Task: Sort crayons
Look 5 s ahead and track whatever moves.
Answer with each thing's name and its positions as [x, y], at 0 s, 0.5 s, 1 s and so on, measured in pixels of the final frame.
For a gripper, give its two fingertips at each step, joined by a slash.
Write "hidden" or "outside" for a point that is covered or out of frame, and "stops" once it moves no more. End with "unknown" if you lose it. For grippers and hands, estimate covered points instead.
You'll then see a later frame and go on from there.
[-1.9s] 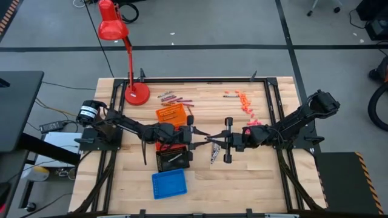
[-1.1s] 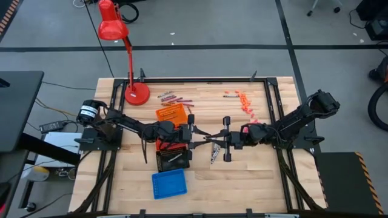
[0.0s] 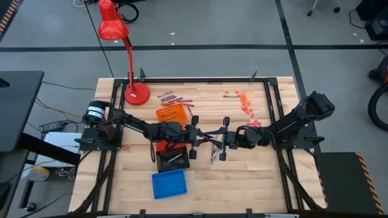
gray crayon: [201, 136] [192, 145] [178, 157] [177, 161] stops
robot's left gripper: [213, 138]/[213, 140] [195, 143]/[195, 145] [175, 158]/[175, 160] [170, 162]/[170, 163] [170, 160]/[170, 164] [178, 144]/[179, 148] [179, 136]/[180, 141] [175, 134]/[176, 139] [174, 135]/[175, 140] [174, 134]/[175, 139] [173, 127]/[174, 131]
robot's right gripper: [204, 138]/[204, 133] [215, 136]/[216, 128] [212, 135]/[213, 127] [210, 134]/[210, 126] [210, 134]/[210, 127] [209, 134]/[210, 127] [197, 122]/[199, 116] [190, 117]/[193, 111] [192, 119]/[194, 114] [198, 118]/[198, 117] [206, 122]/[206, 120]

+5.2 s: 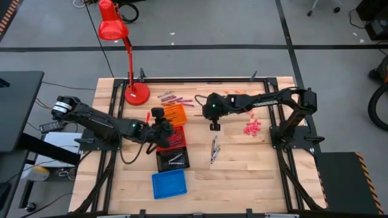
orange crayon: hidden [192, 111] [183, 111] [173, 113] stops
robot's left gripper: [172, 120]/[173, 124] [173, 108]/[173, 112] [165, 102]/[166, 106] [161, 102]/[162, 106] [160, 103]/[162, 106] [161, 102]/[163, 105] [162, 95]/[164, 98] [163, 91]/[164, 94] [163, 91]/[165, 94] [162, 93]/[164, 95] [163, 94]/[165, 97]
robot's right gripper: [205, 117]/[205, 116] [197, 110]/[197, 109] [183, 113]/[183, 112] [174, 116]/[173, 115] [175, 118]/[175, 116] [176, 112]/[176, 109] [186, 105]/[185, 102] [191, 105]/[191, 103] [190, 106]/[191, 102] [192, 111]/[193, 107] [203, 125]/[202, 120]

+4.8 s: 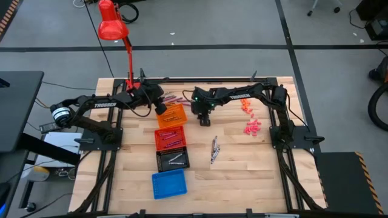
gray crayon: [215, 156] [215, 156] [215, 156] [215, 156] [218, 158] [222, 160] [229, 164] [236, 168] [242, 171] [247, 173] [253, 176]
gray crayon: [215, 153] [215, 153] [215, 153] [215, 153] [217, 154] [219, 155] [223, 158] [227, 159] [229, 160] stops
robot's left gripper: [163, 94]/[165, 97] [163, 95]/[165, 97] [168, 100]/[170, 103] [171, 105]/[172, 108] stops
robot's right gripper: [197, 119]/[197, 114] [208, 134]/[206, 129] [211, 143]/[208, 138] [214, 147]/[211, 142] [214, 148]/[210, 143] [213, 149]/[210, 144] [211, 149]/[207, 144] [218, 147]/[215, 142] [219, 147]/[216, 142] [220, 146]/[218, 143] [219, 143]/[219, 143]

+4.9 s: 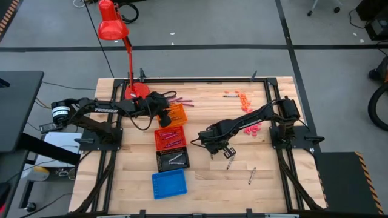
gray crayon: hidden hidden [193, 131] [185, 128] [183, 125] [184, 125] [184, 125] [184, 125] [184, 125] [177, 132] [177, 145]
gray crayon: [252, 176] [256, 178] [260, 179] stops
robot's left gripper: [170, 107]/[171, 110] [178, 113]/[179, 116] [182, 122]/[182, 126] [185, 125]/[185, 129] [188, 122]/[189, 126] [191, 122]/[191, 126] [193, 125]/[193, 129] [193, 126]/[193, 127] [191, 126]/[191, 128] [179, 135]/[180, 136] [174, 155]/[174, 156]
robot's right gripper: [219, 144]/[219, 144] [216, 135]/[216, 134] [199, 132]/[199, 131] [186, 130]/[185, 129] [185, 127]/[185, 125] [185, 126]/[185, 125] [185, 126]/[185, 125] [185, 127]/[185, 126] [187, 125]/[187, 119] [206, 110]/[208, 104] [212, 110]/[214, 104]

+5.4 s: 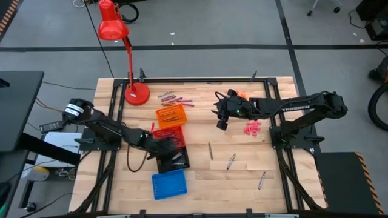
robot's left gripper: [174, 162]/[175, 163] [174, 162]/[174, 164] [180, 160]/[179, 164] [191, 144]/[190, 148] [193, 135]/[192, 138] [196, 130]/[195, 134] stops
robot's right gripper: [212, 111]/[214, 105] [215, 116]/[216, 110] [212, 128]/[214, 122] [226, 151]/[229, 146] [246, 174]/[251, 169] [258, 183]/[263, 180] [259, 187]/[265, 184] [260, 186]/[266, 183] [262, 184]/[264, 182] [260, 182]/[261, 182] [250, 176]/[251, 175]

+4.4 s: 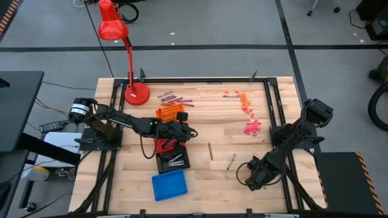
gray crayon: hidden hidden hidden [215, 140] [205, 139] [197, 139] [194, 141] [193, 141] [194, 142] [195, 145] [184, 156]
robot's left gripper: [195, 130]/[195, 134] [195, 130]/[195, 134] [197, 137]/[196, 141] [199, 136]/[199, 140] [201, 139]/[201, 144] [202, 138]/[203, 145] [202, 139]/[203, 145] [202, 141]/[202, 144] [202, 142]/[202, 143] [196, 147]/[196, 148] [180, 157]/[180, 158]
robot's right gripper: [262, 183]/[262, 183] [254, 179]/[254, 178] [234, 155]/[234, 155] [214, 141]/[214, 140] [202, 140]/[203, 139] [199, 140]/[199, 138] [195, 142]/[195, 141] [196, 142]/[196, 141] [196, 143]/[196, 140] [203, 143]/[203, 137] [207, 144]/[208, 139]

